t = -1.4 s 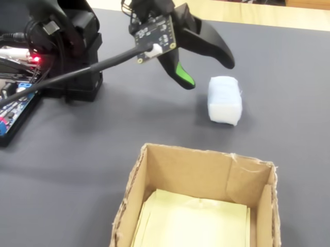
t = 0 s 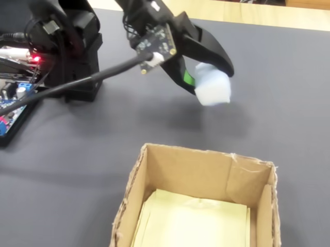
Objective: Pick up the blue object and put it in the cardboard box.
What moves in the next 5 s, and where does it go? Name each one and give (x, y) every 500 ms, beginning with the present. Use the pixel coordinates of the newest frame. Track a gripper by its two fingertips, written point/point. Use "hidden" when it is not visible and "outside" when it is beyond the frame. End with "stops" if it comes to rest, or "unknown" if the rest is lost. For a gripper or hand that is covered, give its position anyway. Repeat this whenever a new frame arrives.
light blue yarn-wrapped block: (212, 84) (219, 102) (226, 120) (230, 143) (225, 192) (220, 240) stops
gripper: (227, 74)/(210, 85) (236, 59)/(221, 73) (274, 61)/(261, 76) (231, 156)/(225, 156) (217, 172)/(212, 169) (236, 153)/(223, 157) (282, 47)/(255, 75) (229, 53)/(210, 75) (199, 84)/(179, 98) stops

